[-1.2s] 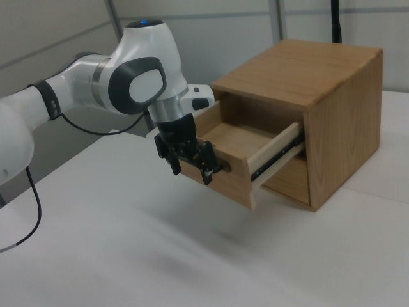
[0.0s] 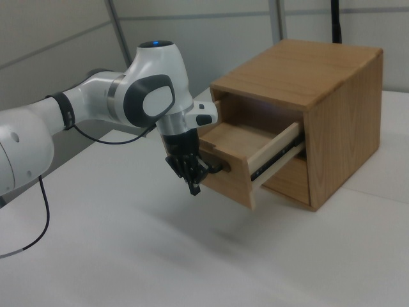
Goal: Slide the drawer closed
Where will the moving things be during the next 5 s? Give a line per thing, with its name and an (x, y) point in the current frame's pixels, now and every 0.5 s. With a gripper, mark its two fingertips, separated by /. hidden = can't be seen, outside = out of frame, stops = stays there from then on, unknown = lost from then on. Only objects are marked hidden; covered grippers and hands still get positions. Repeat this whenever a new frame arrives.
wooden drawer with black handle: (238, 148) (252, 138) (264, 129) (275, 119) (286, 110) stops
gripper: (197, 193)/(197, 193) (215, 175)/(215, 175) (240, 142)/(240, 142) (253, 132)/(253, 132) (260, 132)/(260, 131) (259, 160)/(259, 159) (220, 190)/(220, 190) (208, 184)/(203, 183) (212, 188)/(191, 183) (218, 186)/(189, 178) (216, 183)/(186, 175)

